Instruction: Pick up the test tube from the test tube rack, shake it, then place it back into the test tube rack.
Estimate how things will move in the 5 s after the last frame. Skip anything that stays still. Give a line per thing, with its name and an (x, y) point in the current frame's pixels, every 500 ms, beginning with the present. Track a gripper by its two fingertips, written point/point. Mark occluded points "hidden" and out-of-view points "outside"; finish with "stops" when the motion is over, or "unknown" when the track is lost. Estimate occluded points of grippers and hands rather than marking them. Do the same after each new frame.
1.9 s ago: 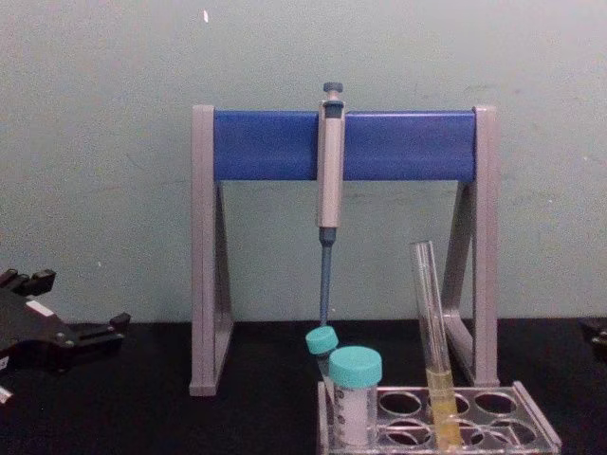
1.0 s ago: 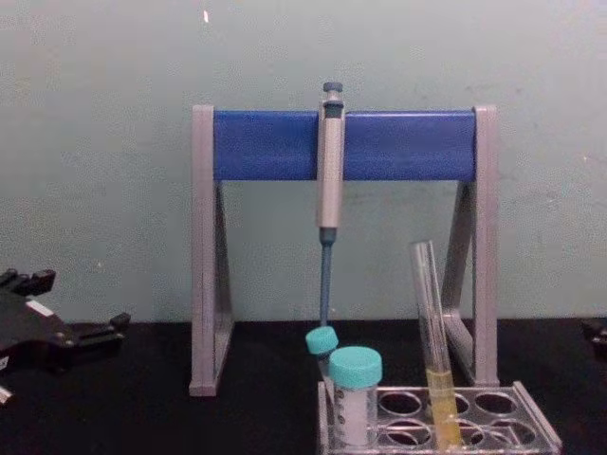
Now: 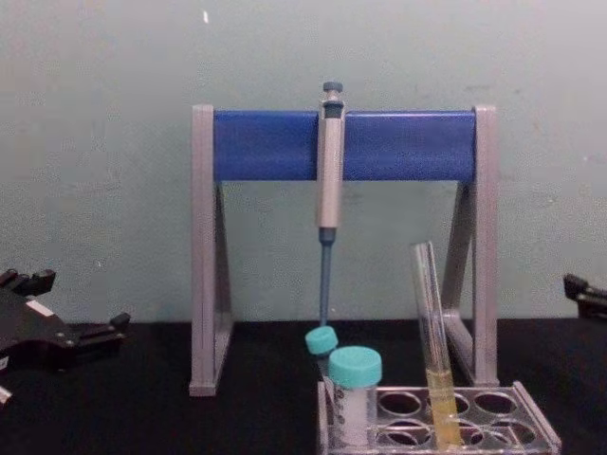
glass test tube with yellow liquid: (436, 354) (436, 354) (436, 354) (436, 354) (436, 354) (436, 354) (436, 354) (437, 353) (442, 344) (451, 313) (476, 212)
robot's right gripper: (572, 283)/outside (495, 260)/(559, 210) (424, 284)/(484, 243) (404, 296)/(463, 267) (396, 307)/(454, 279) (396, 307)/(453, 280) (399, 305)/(447, 282) (414, 298)/(435, 288) (419, 296)/(433, 290) (433, 262)/(446, 258) (475, 132)/(488, 131)

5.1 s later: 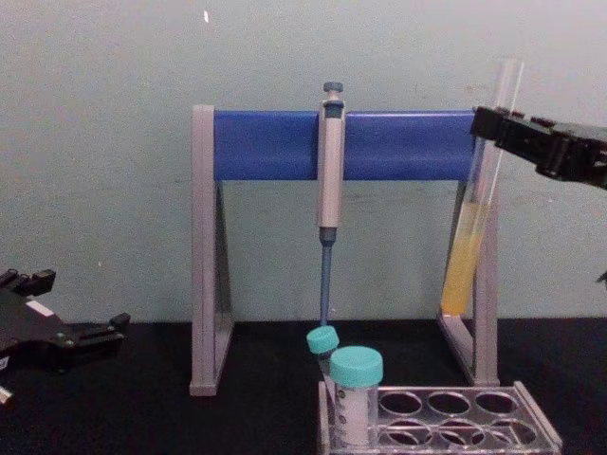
glass test tube with yellow liquid: (482, 188) (484, 188) (487, 214) (490, 241) (529, 224) (502, 185) (488, 210) (522, 227) (520, 201) (461, 204) (480, 241)
robot's right gripper: (481, 120)/(495, 119) (478, 127)/(493, 122) (466, 127)/(482, 122) (467, 168)/(476, 164) (512, 170)/(526, 160) (500, 120)/(516, 116) (477, 126)/(487, 128) (513, 162)/(522, 158) (512, 142)/(526, 134) (449, 142)/(464, 136) (448, 173)/(458, 170)

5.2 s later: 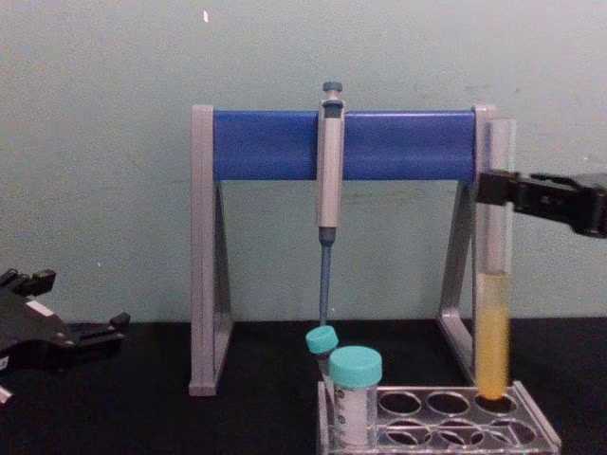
glass test tube with yellow liquid: (496, 258) (500, 202) (471, 197) (472, 209) (472, 213) (472, 217) (468, 235) (460, 271) (451, 308) (446, 330) (444, 343)
robot's right gripper: (485, 185)/(494, 182) (487, 136)/(501, 130) (464, 134)/(476, 129) (465, 145)/(476, 139) (466, 141)/(477, 135) (466, 146)/(477, 140) (458, 174)/(469, 167) (445, 215)/(455, 208) (436, 249)/(446, 242) (430, 272)/(440, 265) (426, 291)/(436, 282)

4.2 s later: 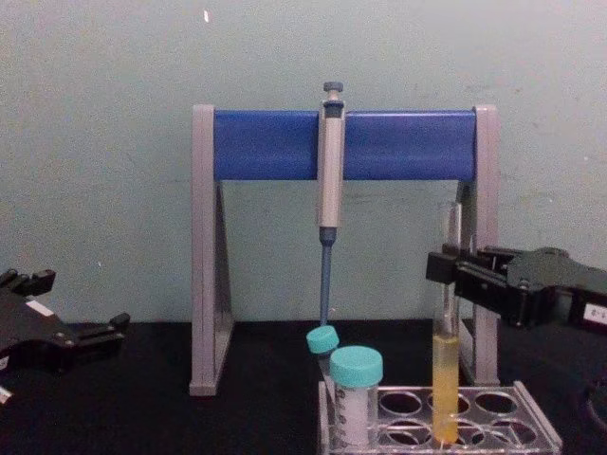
glass test tube with yellow liquid: (448, 322) (445, 335) (443, 348) (442, 354) (442, 355) (432, 355) stops
robot's right gripper: (432, 262)/(443, 255) (429, 279)/(439, 271) (426, 296)/(436, 288) (425, 303)/(435, 294) (426, 302)/(436, 294) (418, 306)/(438, 289) (408, 314)/(448, 282) (407, 316)/(450, 281) (421, 257)/(468, 225) (514, 210)/(586, 191) (541, 327)/outside

